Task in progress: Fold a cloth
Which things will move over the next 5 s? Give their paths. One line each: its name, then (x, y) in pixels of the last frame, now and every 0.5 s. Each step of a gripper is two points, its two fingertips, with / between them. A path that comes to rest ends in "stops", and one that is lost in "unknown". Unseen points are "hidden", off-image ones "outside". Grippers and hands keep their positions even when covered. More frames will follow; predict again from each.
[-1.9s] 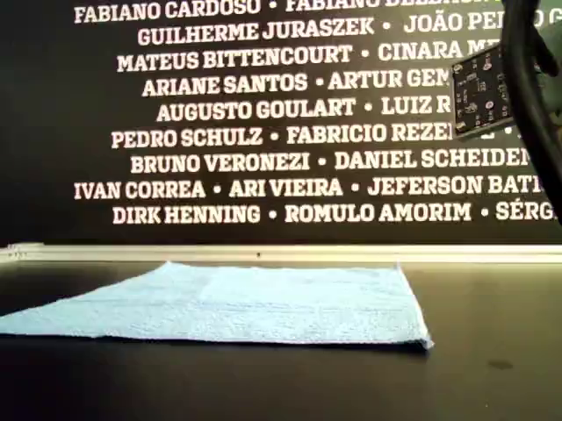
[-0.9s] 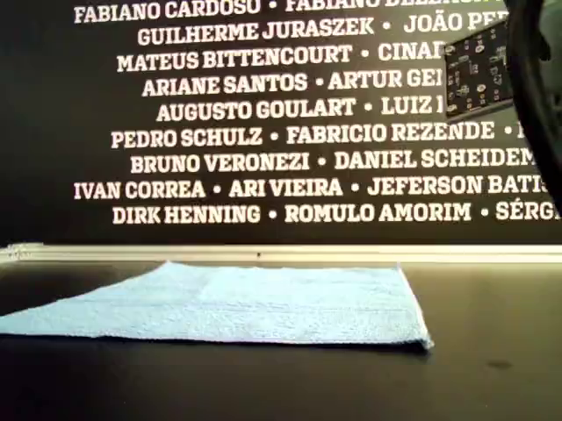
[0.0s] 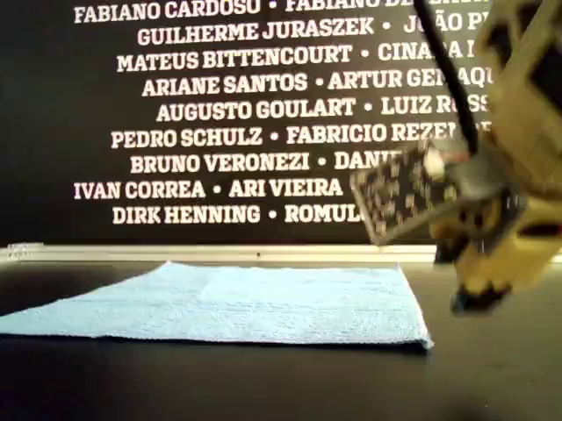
light blue cloth: (249, 305) (249, 305) (249, 305) (249, 305) (249, 304) (249, 304) (248, 304) (241, 299) (233, 296) (231, 296) (238, 289)
left gripper: outside outside outside outside (0, 331)/(22, 289) (0, 331)/(8, 316) (0, 331)/(1, 324) outside outside outside (51, 246)/(56, 240)
right gripper: (456, 310)/(437, 261) (458, 349)/(438, 306) (430, 351)/(410, 313) (425, 347)/(406, 311) (414, 342)/(396, 307) (414, 343)/(402, 318) (414, 343)/(408, 335) (416, 320)/(413, 314) (428, 294)/(424, 286) (427, 281)/(423, 275) (423, 251)/(420, 246)

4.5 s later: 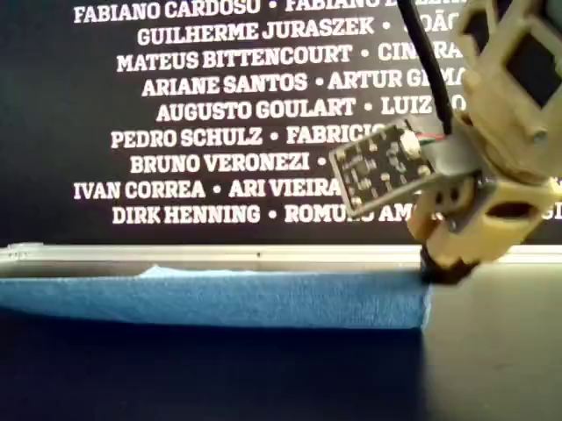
light blue cloth: (231, 296) (238, 289) (241, 277) (251, 270) (260, 270) (262, 273) (260, 277) (254, 285) stops
left gripper: outside (51, 246)/(56, 240) (75, 240)/(80, 235) (108, 236)/(113, 232) (126, 236)/(131, 232) (136, 247)/(141, 243) (137, 246)/(145, 238) (135, 234)/(152, 208) (118, 186)/(128, 160) outside outside
right gripper: (427, 281)/(423, 275) (423, 251)/(420, 246) (410, 232)/(407, 228) (397, 217)/(394, 213) (398, 216)/(395, 212) (407, 230)/(403, 226) (407, 236)/(402, 230) (411, 224)/(403, 207) (428, 177)/(418, 159) outside outside

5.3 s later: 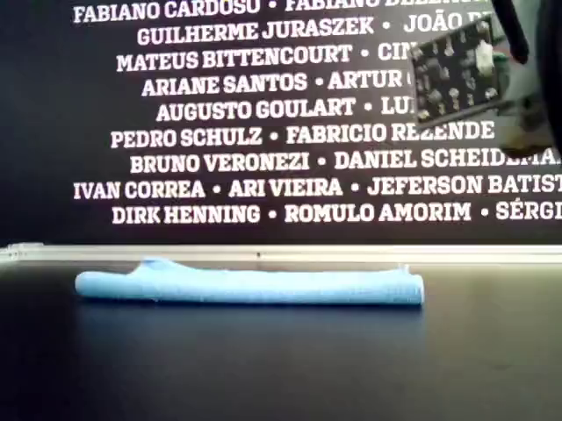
left gripper: outside outside (0, 314)/(34, 270) (17, 311)/(50, 266) (34, 308)/(65, 262) (52, 305)/(80, 259) (73, 303)/(95, 256) (84, 301)/(104, 258) (87, 299)/(100, 270) (89, 298)/(94, 284) (73, 302)/(77, 292)
right gripper: (520, 167)/(501, 146) (505, 176)/(484, 157) (498, 191)/(479, 174) (465, 237)/(449, 214) (432, 283)/(419, 254) (413, 301)/(403, 269) (407, 301)/(397, 269) (409, 307)/(398, 274) (409, 307)/(402, 286) (409, 308)/(405, 298) (408, 299)/(404, 291)

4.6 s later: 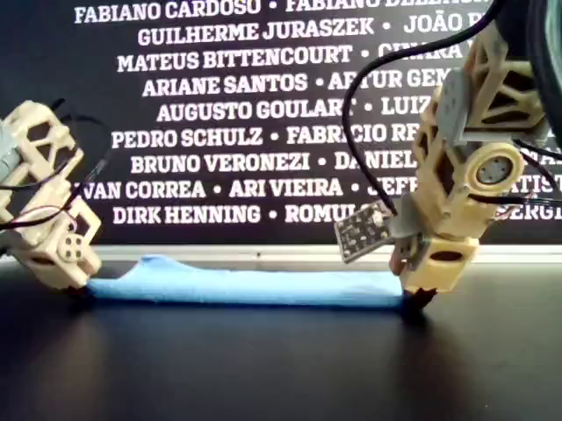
light blue cloth: (253, 286) (241, 287) (226, 288) (223, 298) (222, 307) (224, 308) (229, 311) stops
left gripper: (90, 297)/(93, 287) (69, 303)/(73, 293) (30, 294)/(32, 285) (13, 309)/(14, 299) (0, 321)/(0, 310) (0, 321)/(0, 310) (0, 316)/(2, 288) (0, 303)/(30, 261) outside outside outside
right gripper: (409, 308)/(405, 299) (407, 296)/(404, 289) (416, 286)/(412, 279) (427, 309)/(423, 301) (437, 328)/(432, 319) (441, 329)/(436, 320) (450, 330)/(445, 320) (457, 339)/(435, 302) (462, 268)/(447, 225) outside outside

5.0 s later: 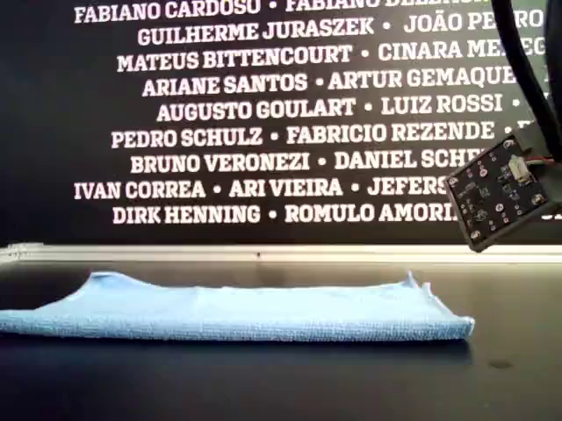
light blue cloth: (230, 312) (230, 312) (230, 312) (230, 312) (230, 312) (230, 312) (228, 312) (216, 308) (204, 304) (179, 297) (154, 299)
right gripper: outside outside (485, 350)/(456, 296) (474, 346)/(451, 305) (462, 342)/(446, 314) (453, 340)/(442, 323) (435, 332)/(427, 322) (347, 293)/(340, 286) (260, 254)/(254, 249) (171, 221)/(165, 216) (94, 239)/(88, 233)

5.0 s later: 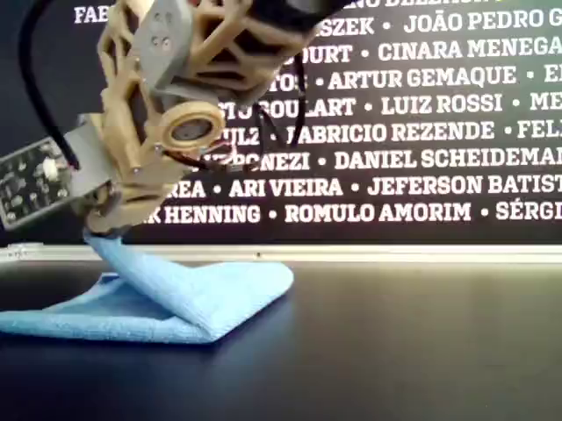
light blue cloth: (154, 299) (142, 302) (134, 304) (130, 306) stops
right gripper: (94, 239)/(88, 233) (59, 255)/(53, 250) (31, 284)/(26, 278) (20, 300)/(13, 293) (38, 296)/(20, 285) (277, 145)/(256, 131) (457, 96)/(437, 81) outside outside outside outside

